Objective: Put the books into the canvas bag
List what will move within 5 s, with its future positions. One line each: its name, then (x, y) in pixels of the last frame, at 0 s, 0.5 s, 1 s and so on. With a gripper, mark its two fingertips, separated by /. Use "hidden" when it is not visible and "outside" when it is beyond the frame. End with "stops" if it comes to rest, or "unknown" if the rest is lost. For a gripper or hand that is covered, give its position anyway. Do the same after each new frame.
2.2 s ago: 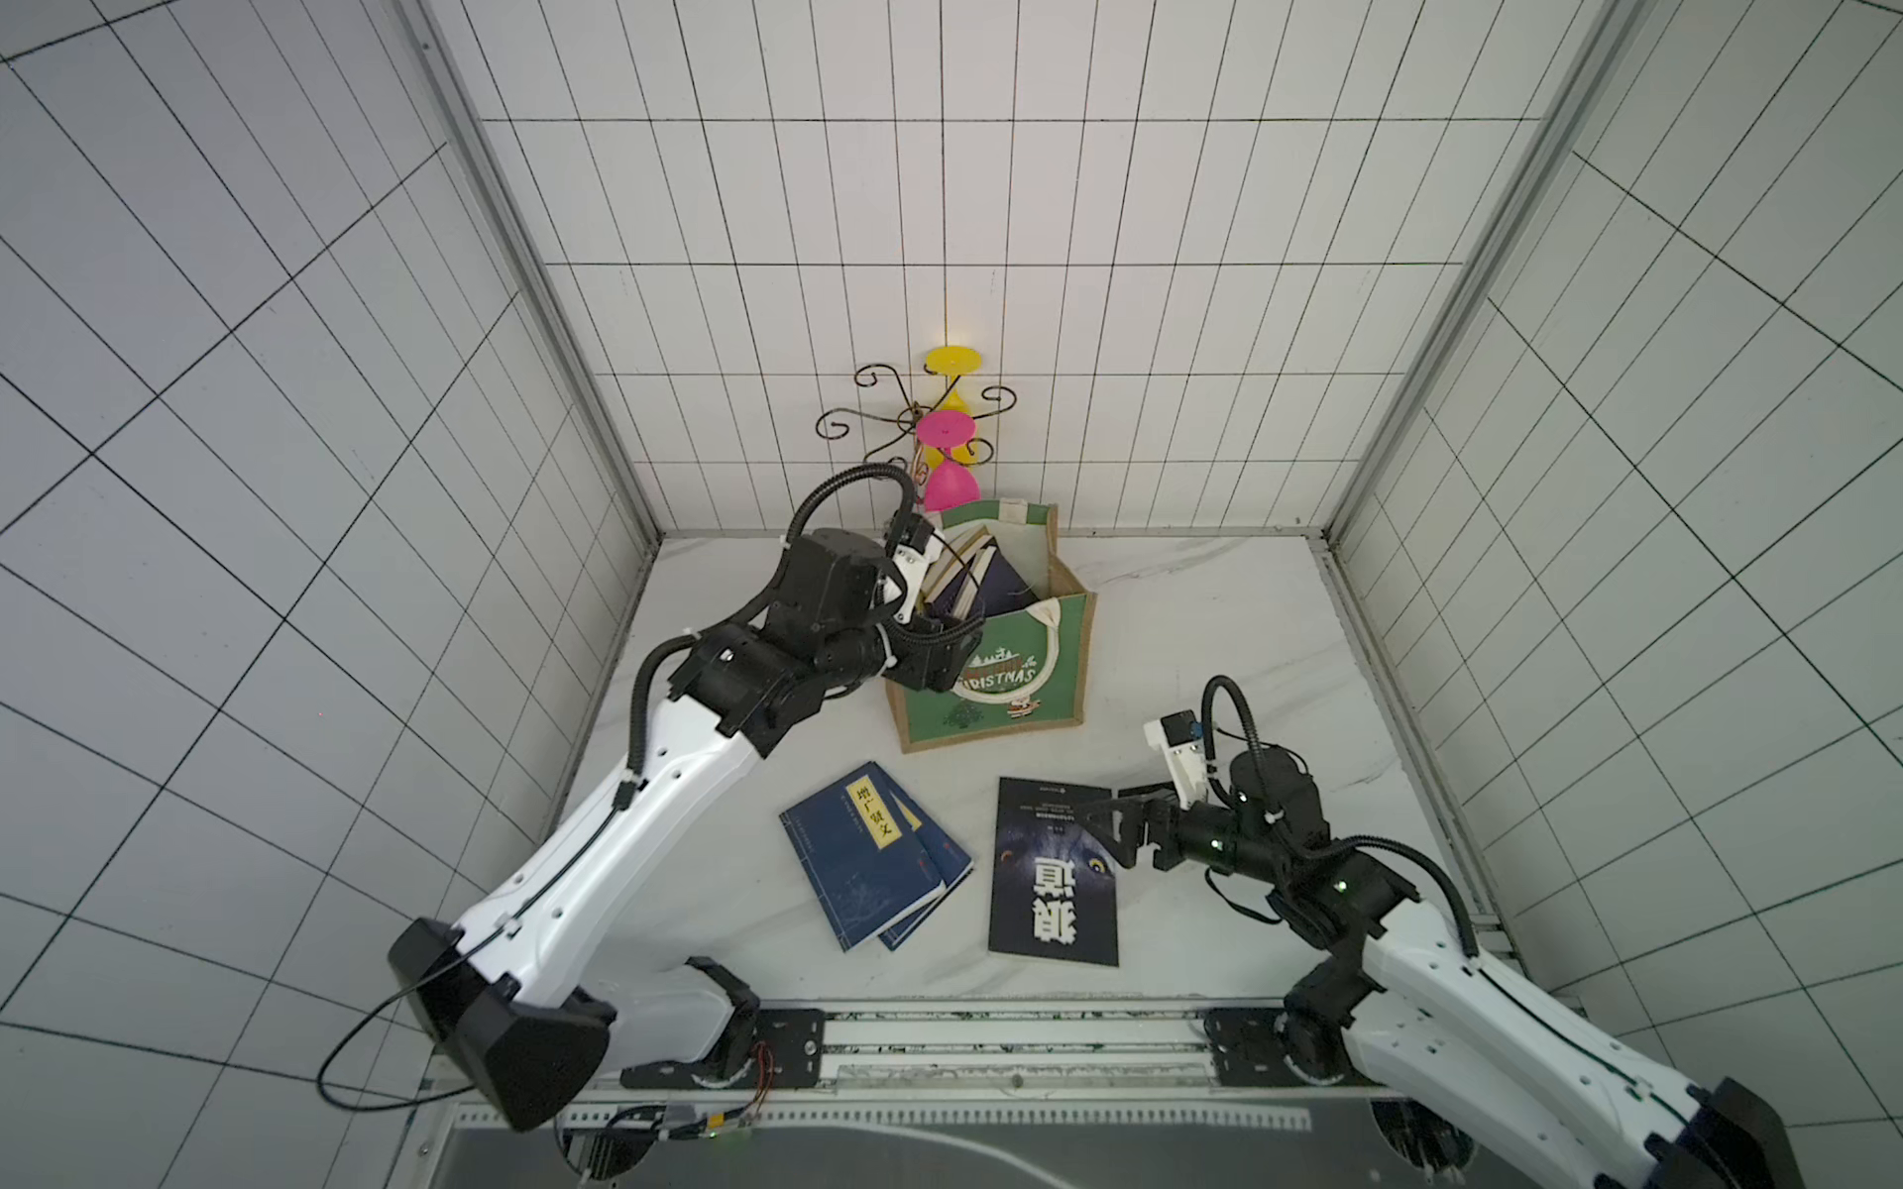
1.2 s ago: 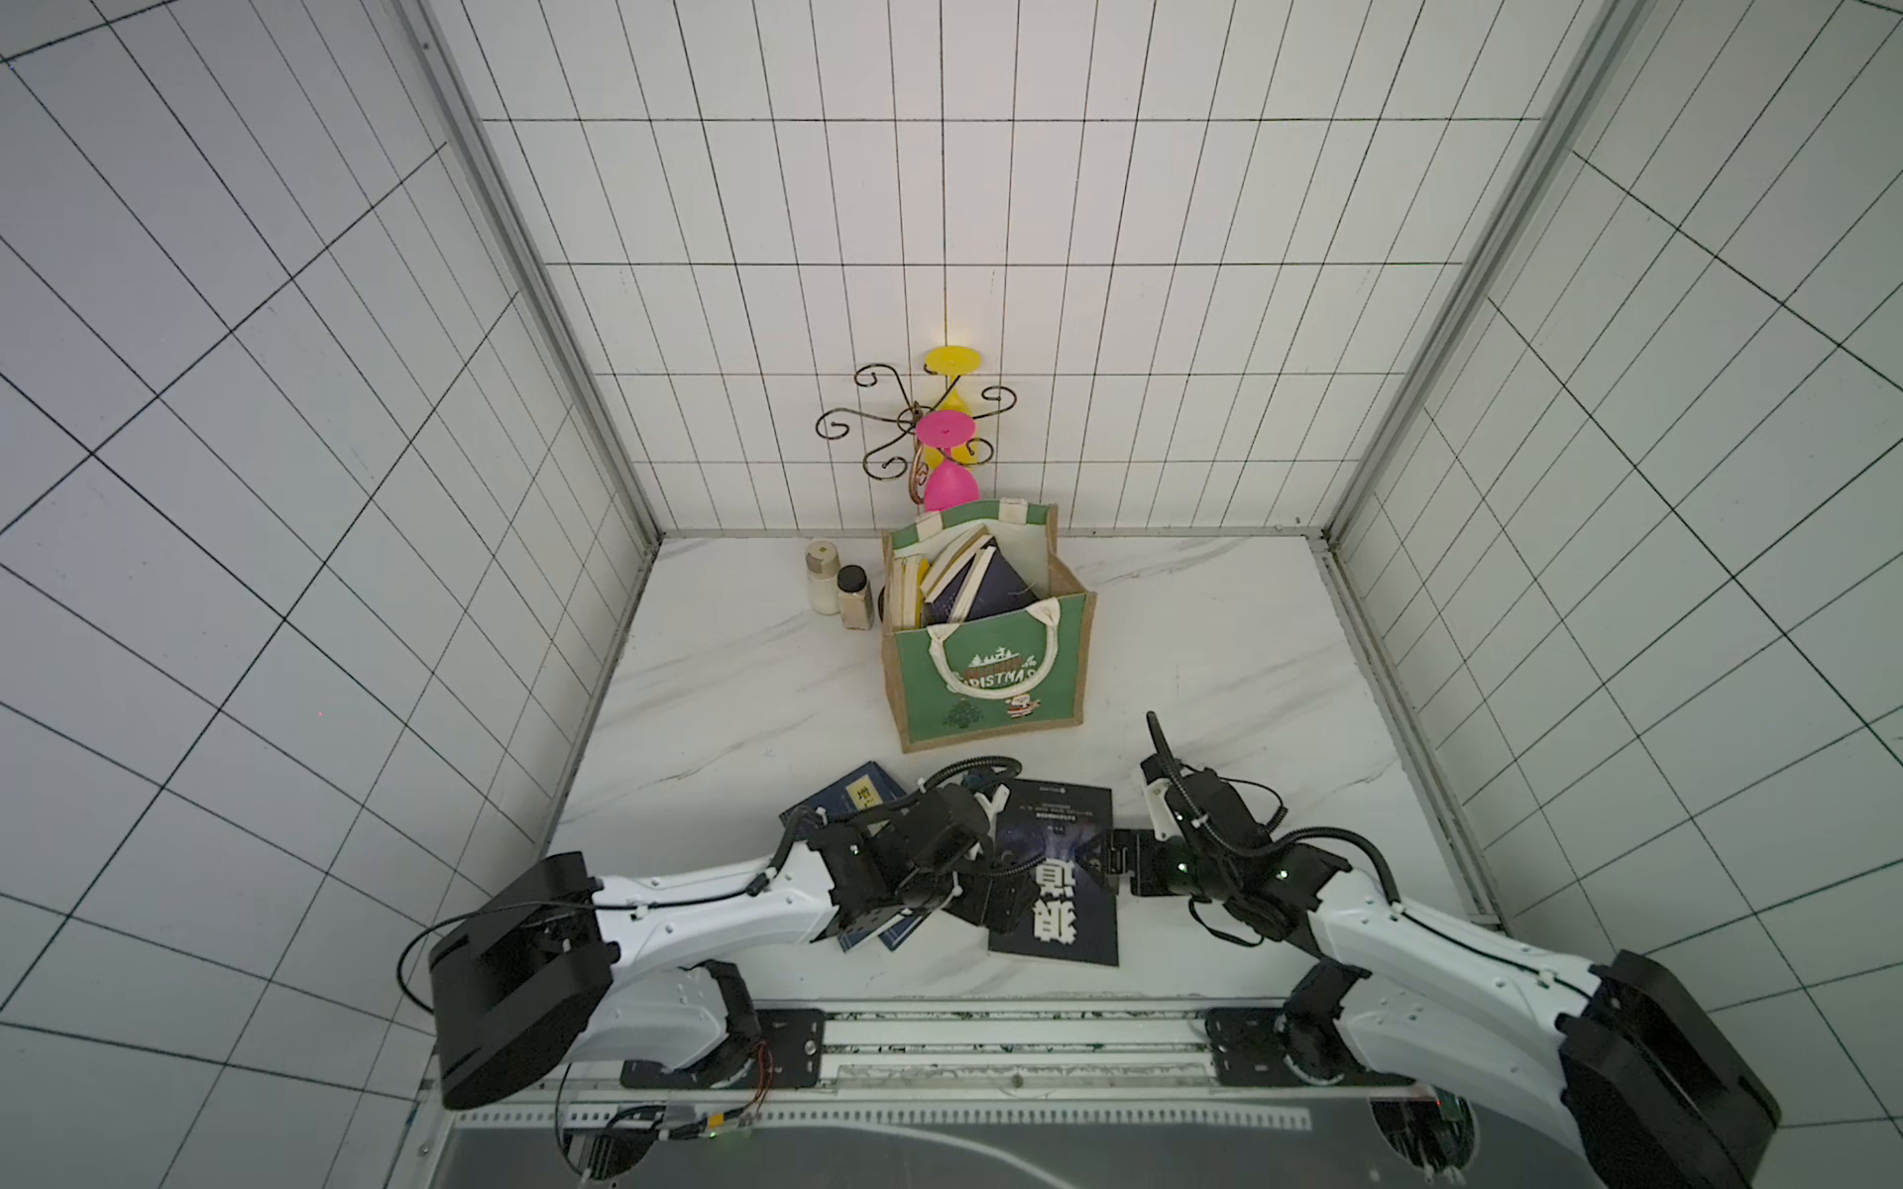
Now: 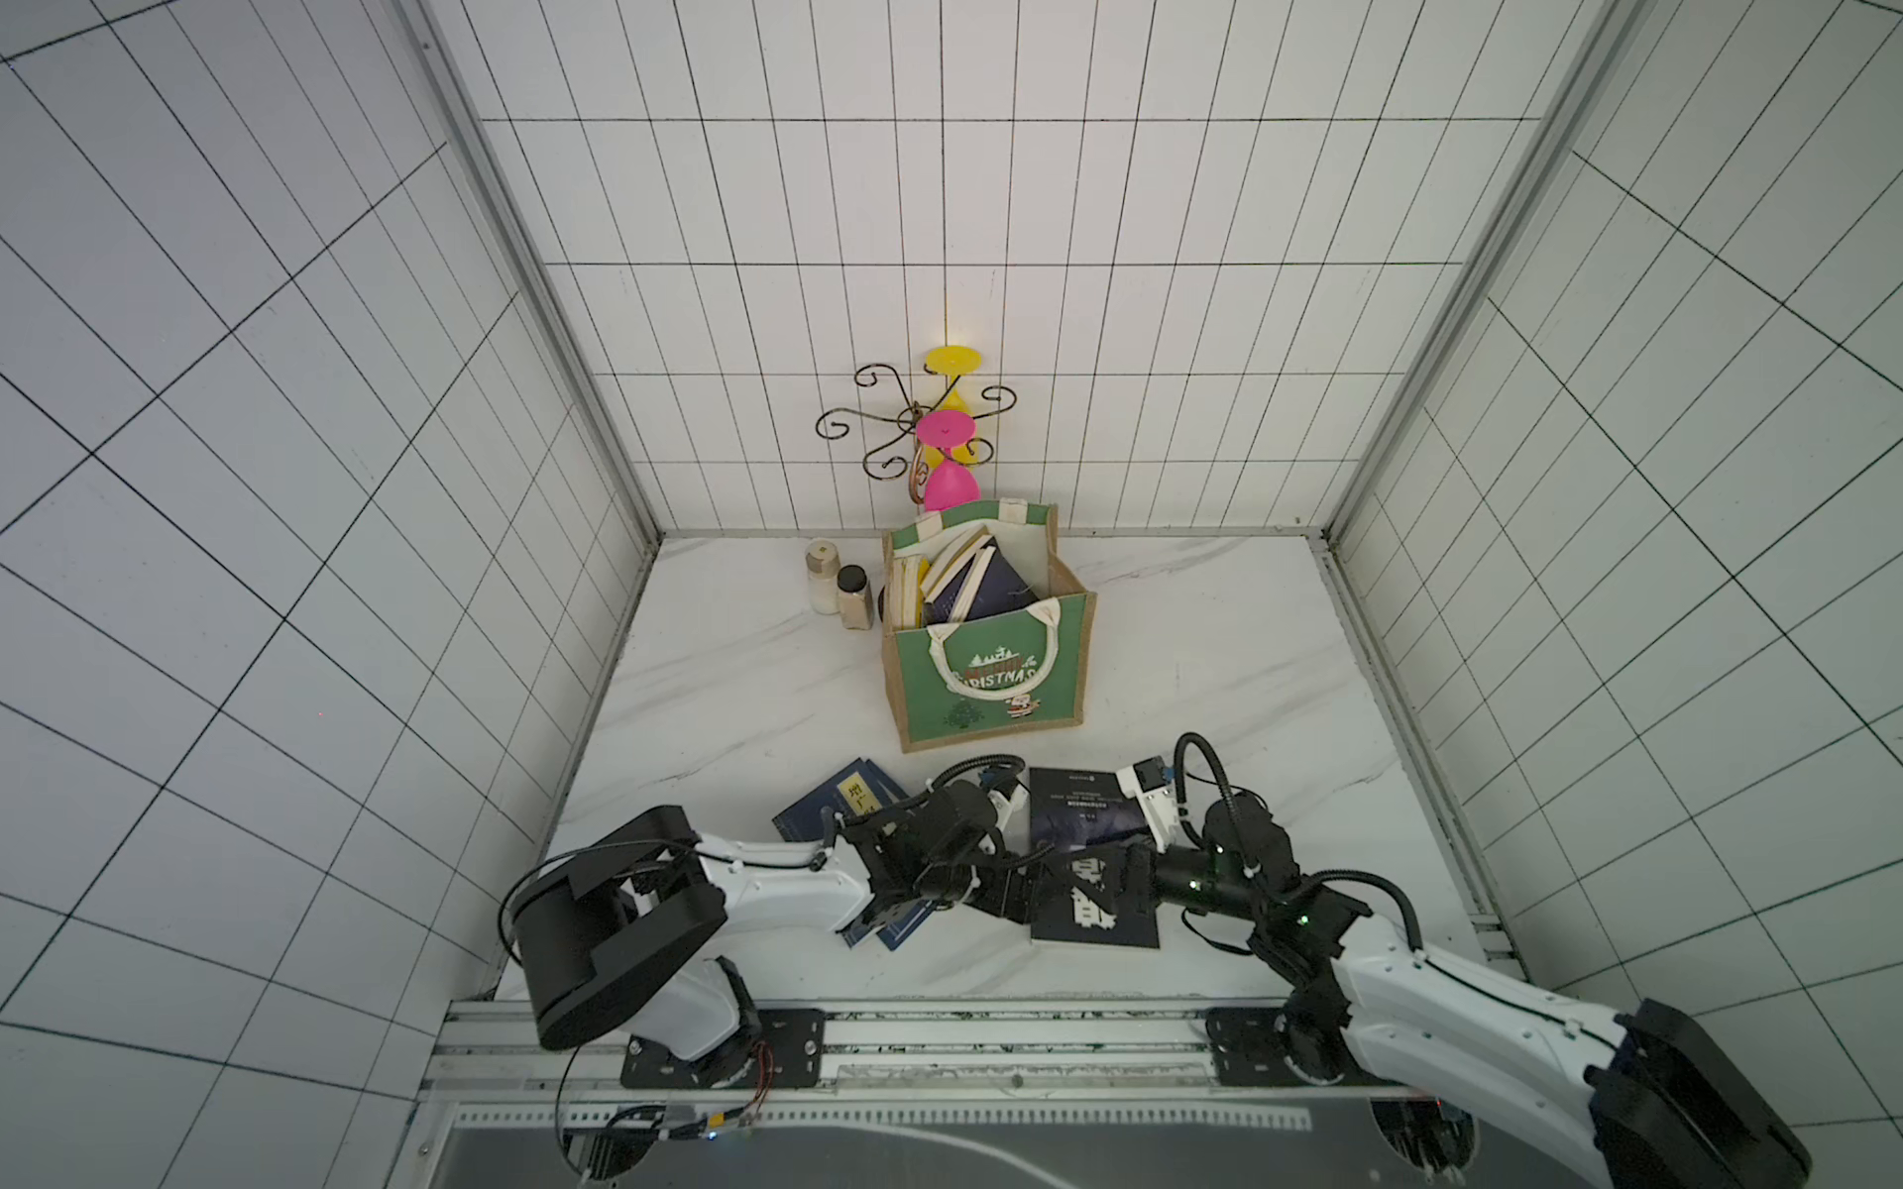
black book with white characters: (1091, 853) (1097, 853) (1096, 852) (1090, 843) (1075, 862) (1067, 885) (1068, 920) (1065, 879) (1025, 653) (1001, 482) (997, 530)
robot's left gripper: (1005, 871)/(1060, 889) (1019, 870)/(1070, 888) (1034, 861)/(1083, 876) (1036, 861)/(1083, 874) (1015, 866)/(1064, 880) (969, 781)/(1023, 812) (975, 799)/(1016, 862) (999, 878)/(1003, 885) (973, 644)/(980, 649) (961, 507)/(970, 509) (971, 548)/(979, 549)
robot's right gripper: (1054, 860)/(1086, 846) (1095, 839)/(1146, 843) (1090, 837)/(1143, 844) (1073, 853)/(1102, 846) (1094, 863)/(1098, 862) (1081, 892)/(1082, 888) (1092, 925)/(1087, 918) (1091, 913)/(1087, 904) (1083, 851)/(1095, 810) (1089, 843)/(1112, 808) (1090, 844)/(1116, 811)

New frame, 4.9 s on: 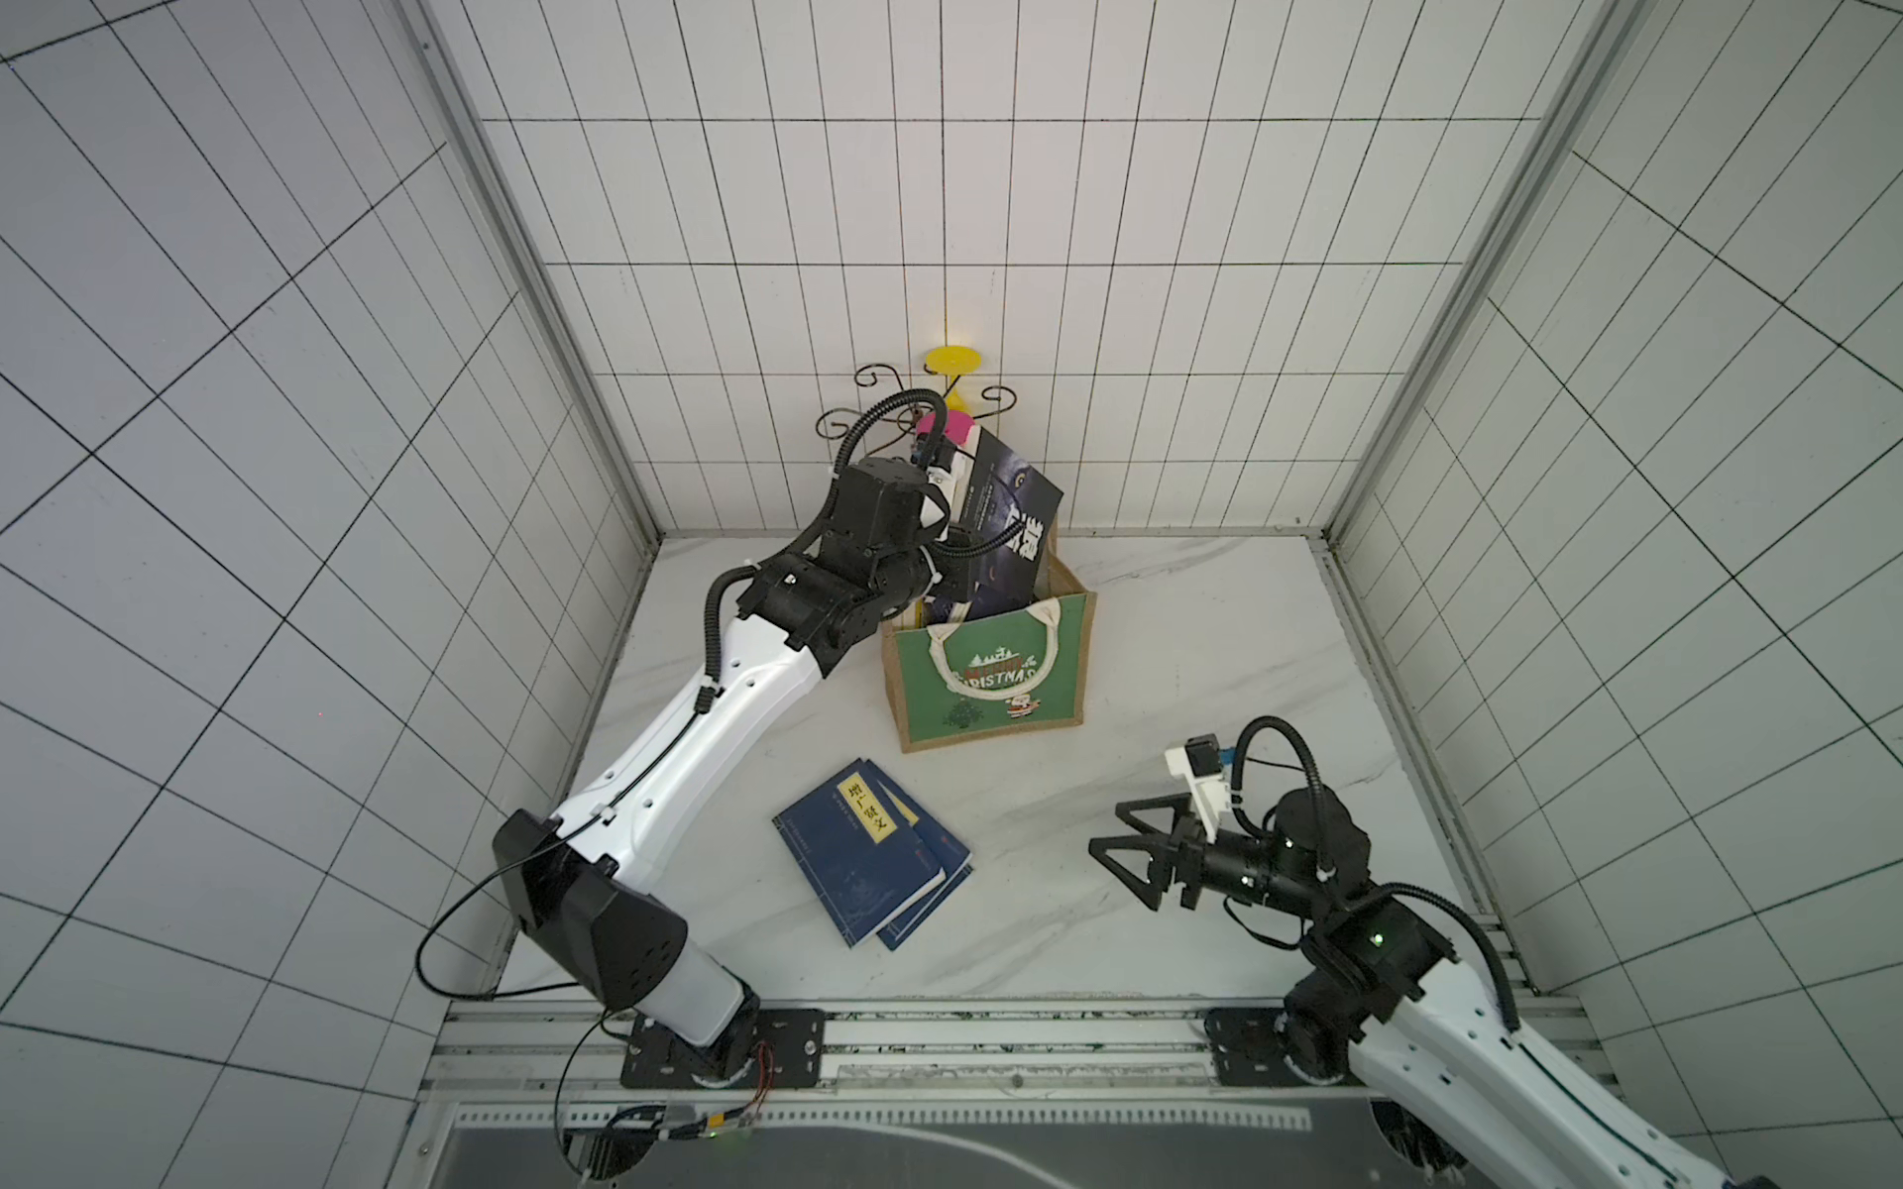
black book with white characters: (996, 526) (999, 555) (997, 587) (995, 613) stops
blue book with yellow label: (859, 850) (859, 850) (859, 850) (859, 850) (859, 850) (859, 850) (859, 850) (863, 847) (870, 832) (887, 817) (911, 817)
robot's left gripper: (971, 540)/(979, 542) (971, 569)/(979, 571) (997, 603)/(1005, 605) (998, 587)/(1016, 592) (888, 596)/(952, 606) (788, 759)/(863, 748) (797, 860)/(860, 823) (819, 869)/(866, 830) (836, 845)/(862, 822) (855, 816)/(859, 814) (878, 799)/(881, 799)
robot's right gripper: (1090, 844)/(1116, 811) (1088, 844)/(1115, 813) (1089, 844)/(1115, 812) (1090, 844)/(1116, 811) (1070, 843)/(1097, 816) (1015, 886)/(1044, 858) (959, 866)/(990, 835) (907, 871)/(937, 834) (895, 878)/(925, 841) (894, 884)/(921, 847) (953, 826)/(966, 789)

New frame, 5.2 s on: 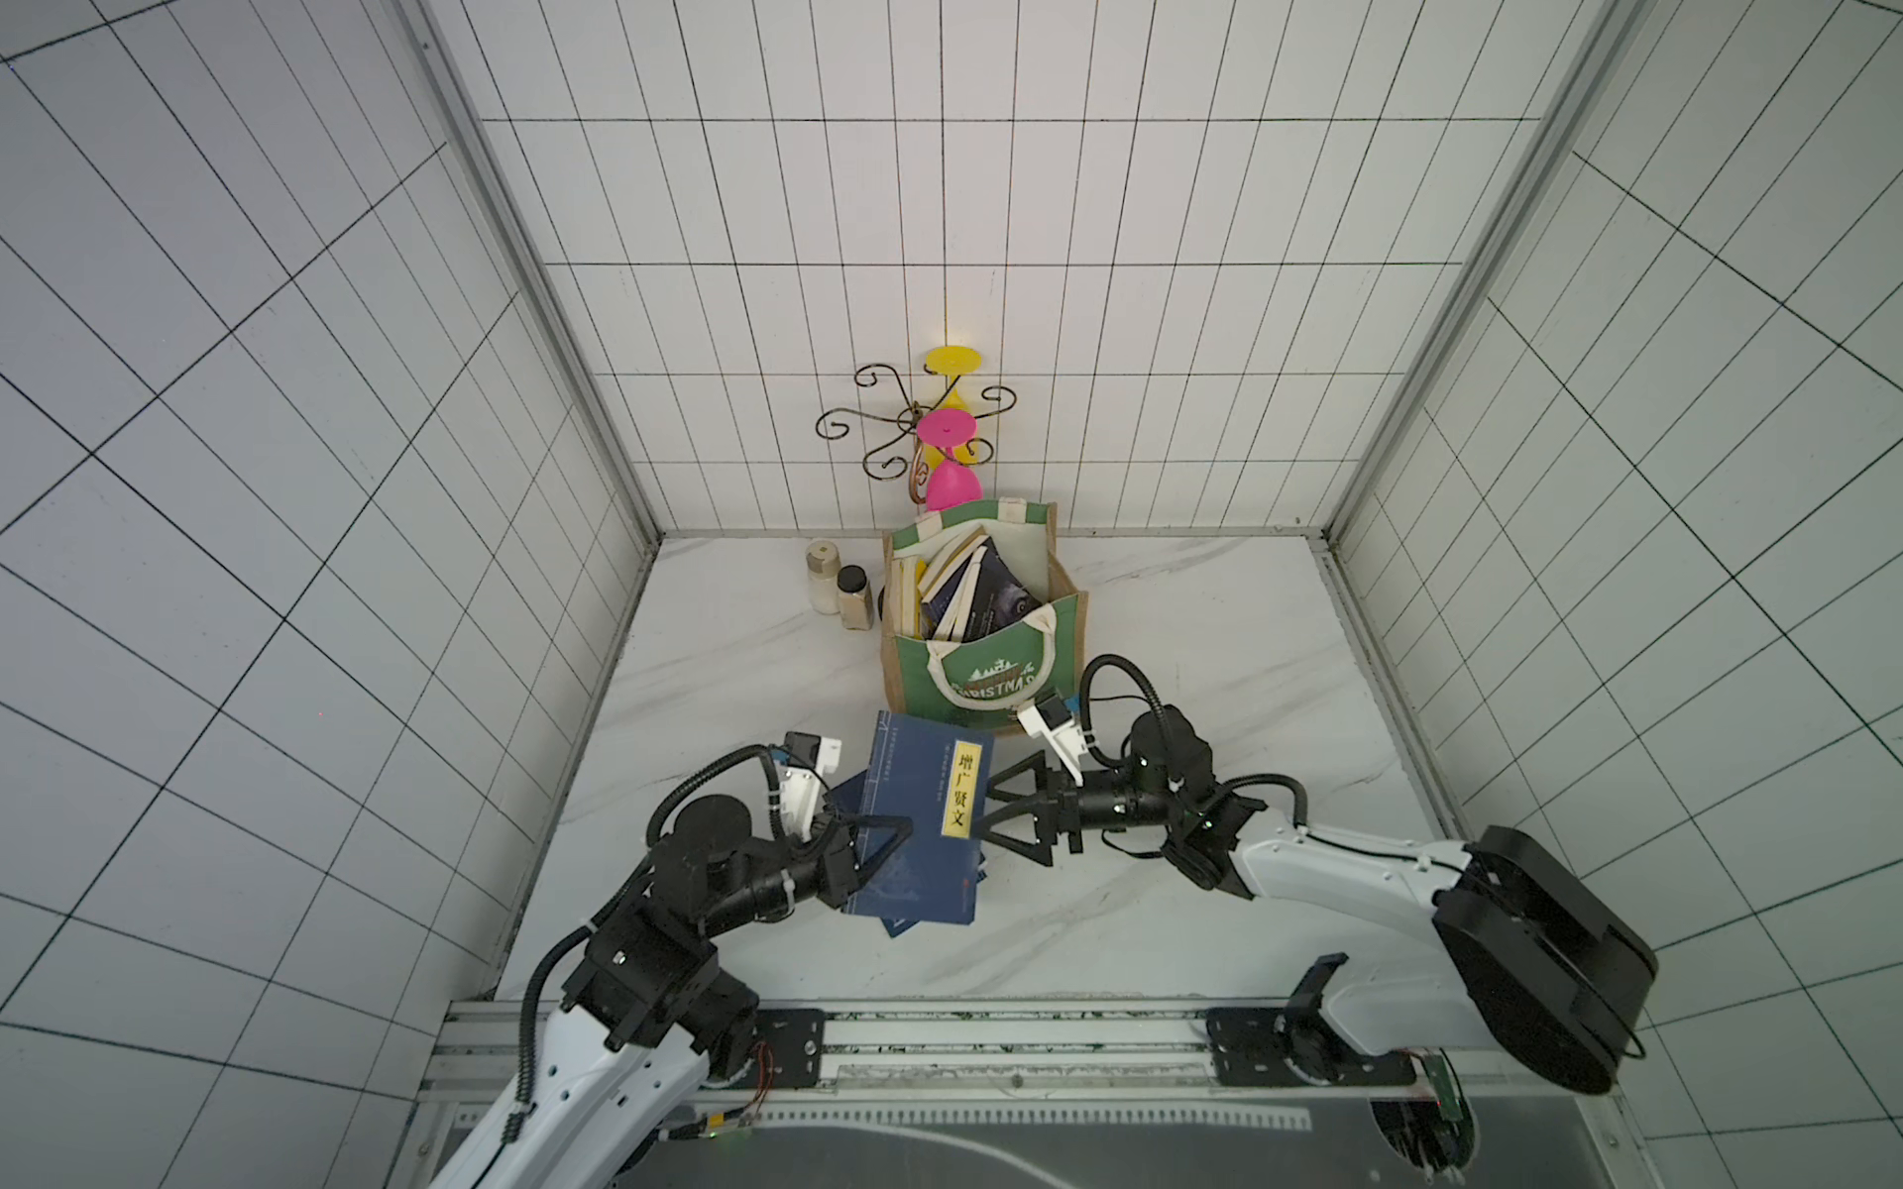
blue book with yellow label: (919, 817) (970, 858) (1027, 920) (1070, 979) (1079, 939) (1036, 721) (982, 474) (1003, 507) (998, 549) (1011, 599) (1010, 614)
robot's left gripper: (906, 822)/(910, 823) (968, 862)/(971, 865) (1001, 842)/(1033, 892) (1017, 896)/(1044, 957) (1034, 920)/(1036, 925) (950, 638)/(955, 639) (938, 492)/(942, 492) (972, 527)/(976, 527) (969, 560)/(973, 560) (994, 598)/(998, 598) (935, 566)/(983, 568)
robot's right gripper: (973, 826)/(981, 789) (1005, 821)/(1004, 817) (1046, 899)/(1045, 893) (1074, 943)/(1074, 938) (1081, 954)/(1083, 939) (1101, 847)/(1142, 795) (1105, 826)/(1152, 782) (1108, 825)/(1156, 781) (1107, 825)/(1155, 781) (1103, 824)/(1152, 781) (1089, 832)/(1136, 788)

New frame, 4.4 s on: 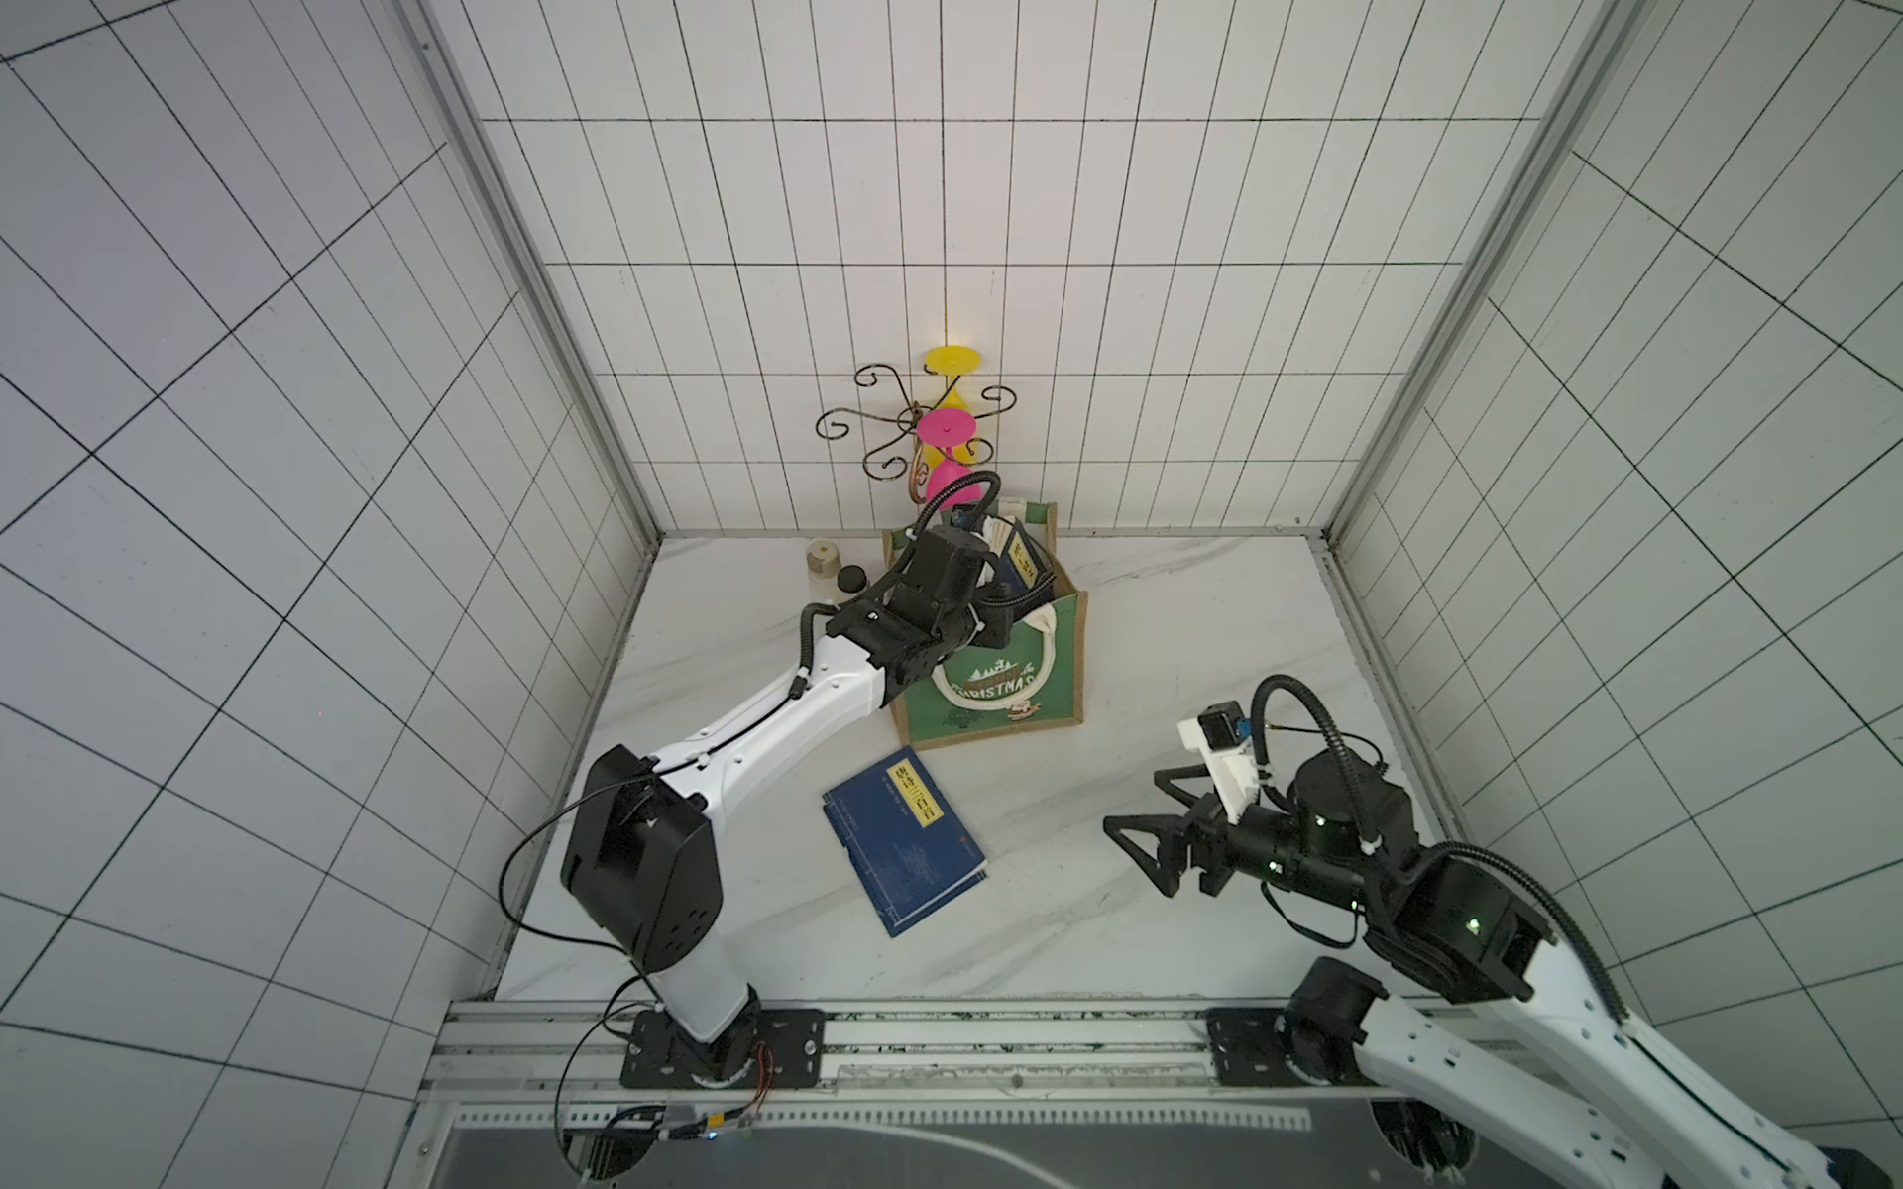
blue book with yellow label: (904, 838) (904, 838) (904, 838) (905, 837) (906, 836) (912, 828) (921, 816) (932, 817) (945, 826) (975, 835) (987, 878)
robot's left gripper: (993, 599)/(997, 599) (956, 566)/(996, 568) (810, 684)/(884, 679) (820, 811)/(885, 791) (847, 853)/(906, 828) (872, 849)/(929, 828) (886, 844)/(941, 827) (884, 854)/(938, 836) (895, 851)/(949, 839) (918, 848)/(961, 843) (939, 831)/(960, 841)
robot's right gripper: (1104, 824)/(1152, 781) (1095, 829)/(1142, 785) (1022, 852)/(1065, 810) (969, 850)/(1015, 814) (958, 856)/(1005, 824) (948, 856)/(991, 823) (962, 835)/(985, 821) (970, 821)/(974, 819) (995, 836)/(998, 832) (1032, 841)/(1034, 837) (1053, 877)/(1054, 874)

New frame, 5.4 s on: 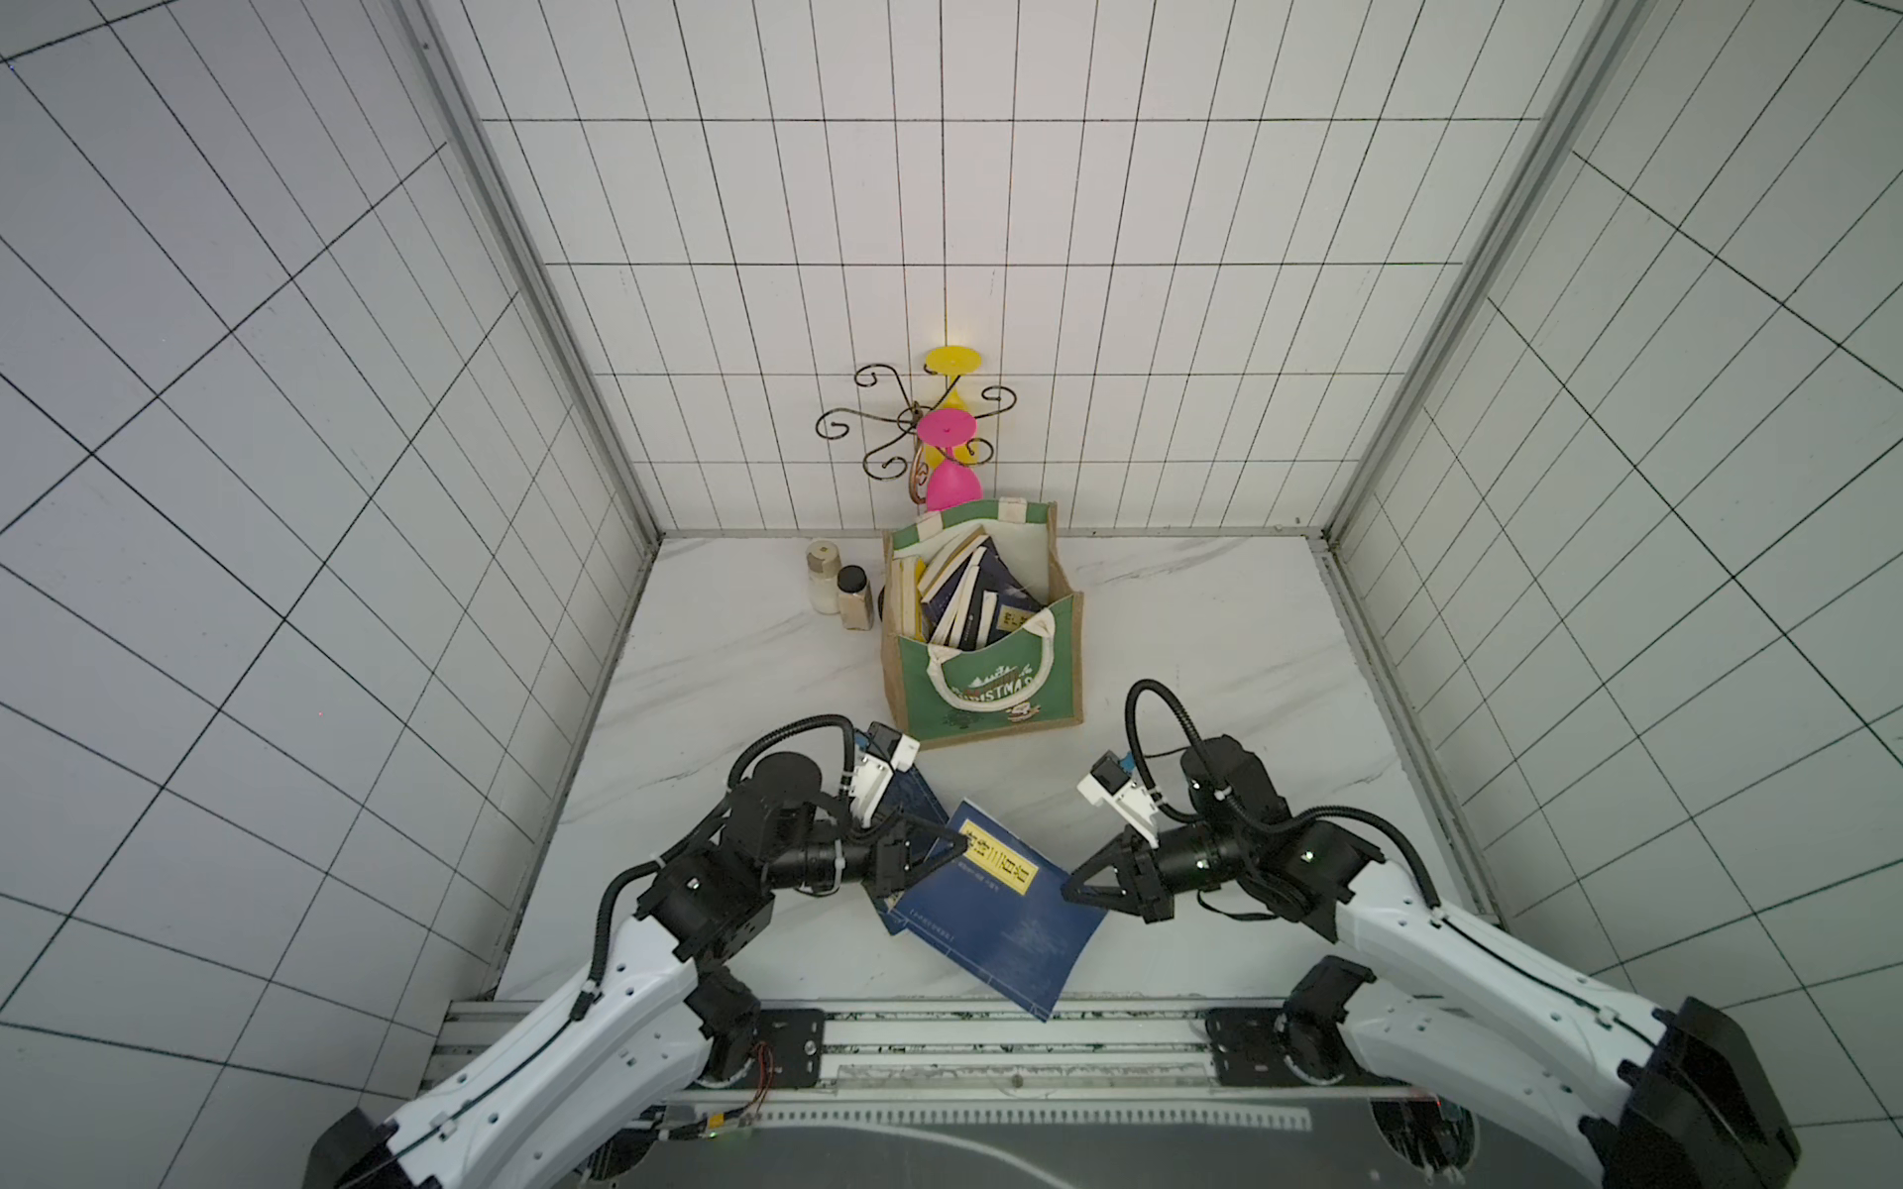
blue book with yellow label: (999, 907) (1003, 775) (991, 595) (992, 546) (996, 586) (996, 603) stops
robot's left gripper: (959, 839)/(965, 843) (976, 768)/(980, 770) (959, 507)/(965, 508) (977, 503)/(982, 503) (976, 512)/(988, 513) (901, 545)/(961, 548) (801, 755)/(867, 737) (822, 823)/(874, 799) (845, 825)/(882, 808) (867, 812)/(889, 802) (884, 809)/(886, 809)
robot's right gripper: (1064, 890)/(1065, 887) (1067, 880)/(1086, 843) (1085, 845)/(1121, 806) (1085, 846)/(1122, 807) (1079, 849)/(1117, 813) (1069, 844)/(1104, 809) (1001, 852)/(1038, 818) (955, 864)/(995, 833) (942, 861)/(981, 829) stops

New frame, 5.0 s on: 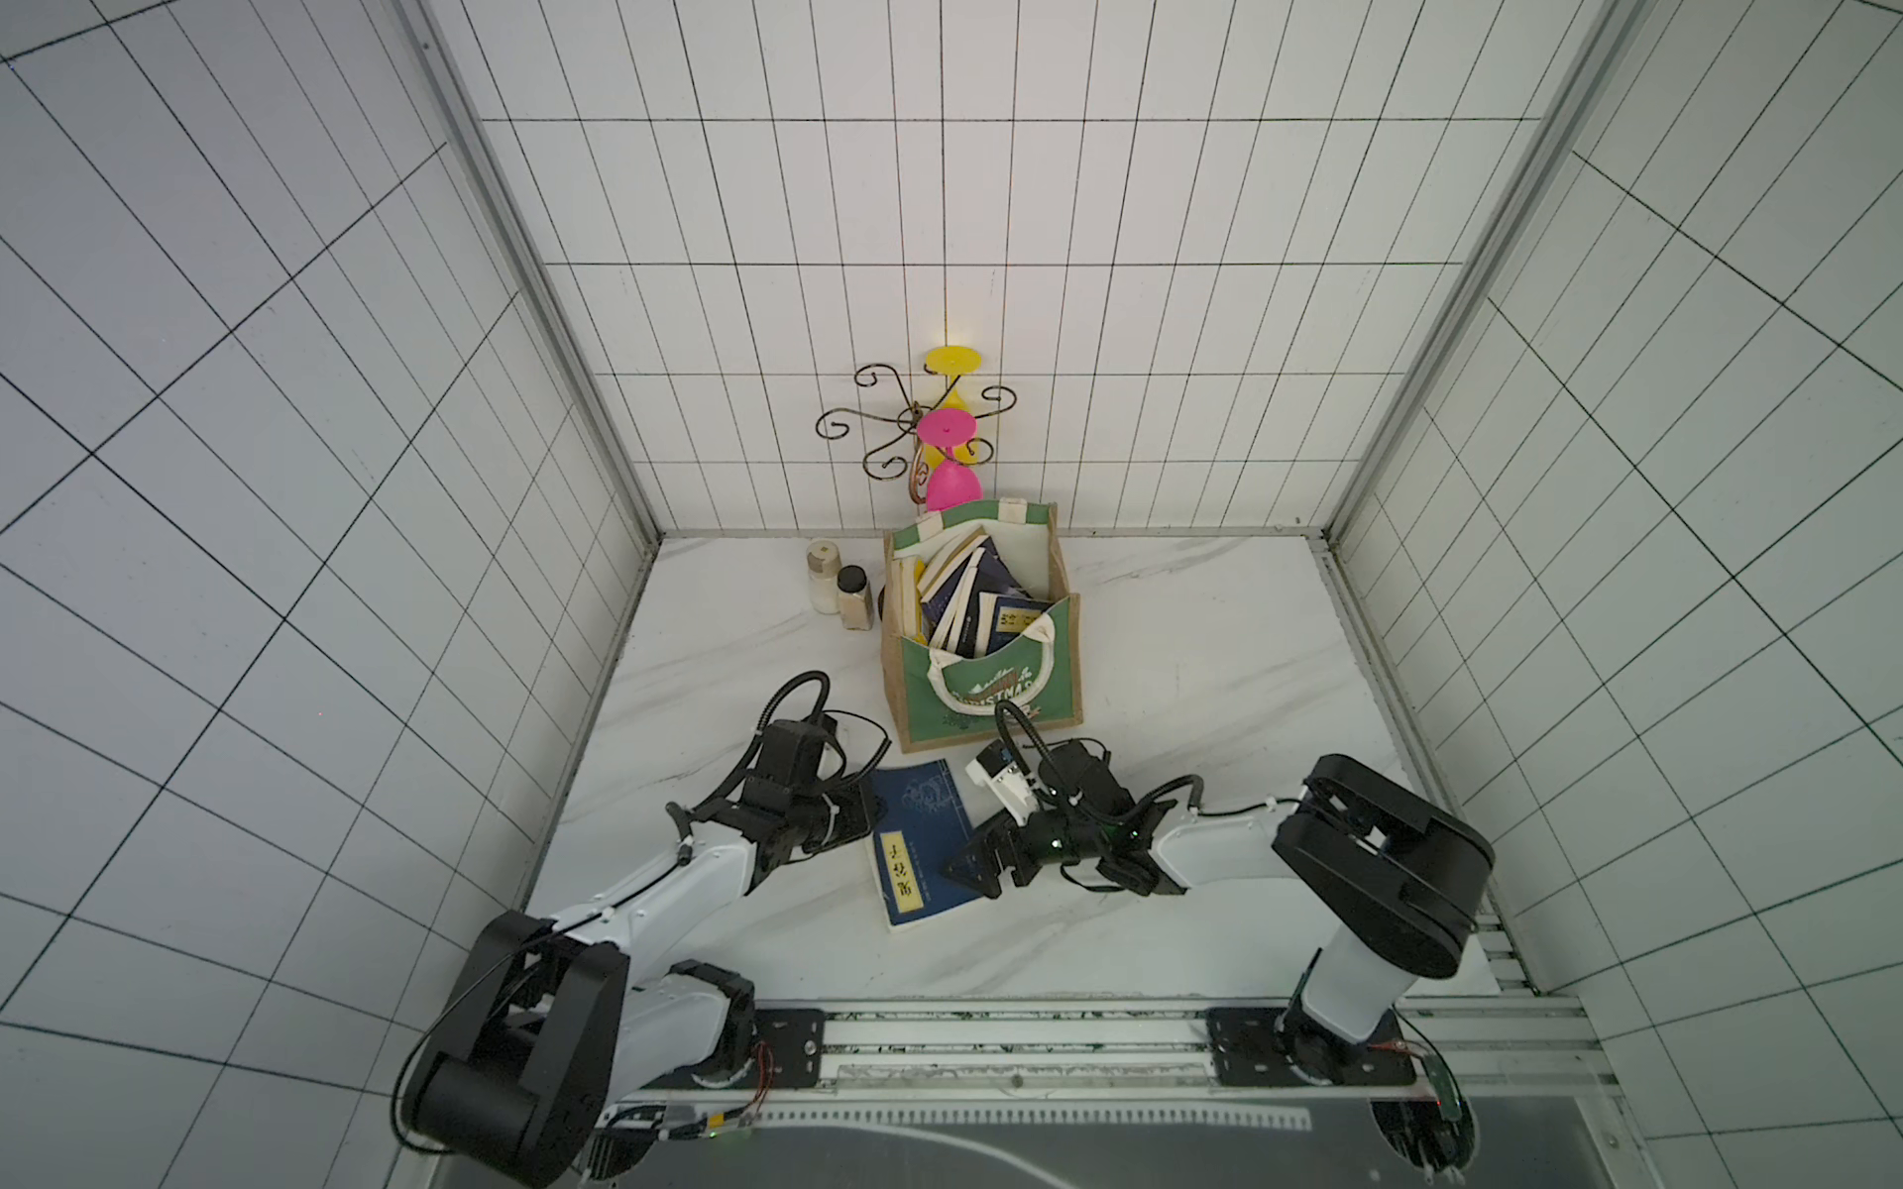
blue book with yellow label: (925, 838) (936, 845) (946, 858) (963, 867) (1008, 903) (1027, 914) (1038, 897) (1044, 735) (1032, 547) (1004, 541) (1017, 553)
robot's left gripper: (884, 809)/(886, 809) (917, 803)/(918, 803) (939, 812)/(940, 812) (907, 790)/(947, 799) (971, 824)/(995, 849) (993, 834)/(1005, 846) (994, 858)/(996, 860) (1016, 686)/(1019, 689) (958, 490)/(963, 491) (946, 530)/(950, 529) (977, 549)/(981, 548)
robot's right gripper: (940, 866)/(975, 834) (953, 837)/(982, 814) (974, 835)/(976, 832) (992, 821)/(992, 819) (1042, 874)/(1042, 871) (1055, 879)/(1055, 877) (1064, 888)/(1065, 885) (1090, 836)/(1126, 798) (1117, 807)/(1167, 778) stops

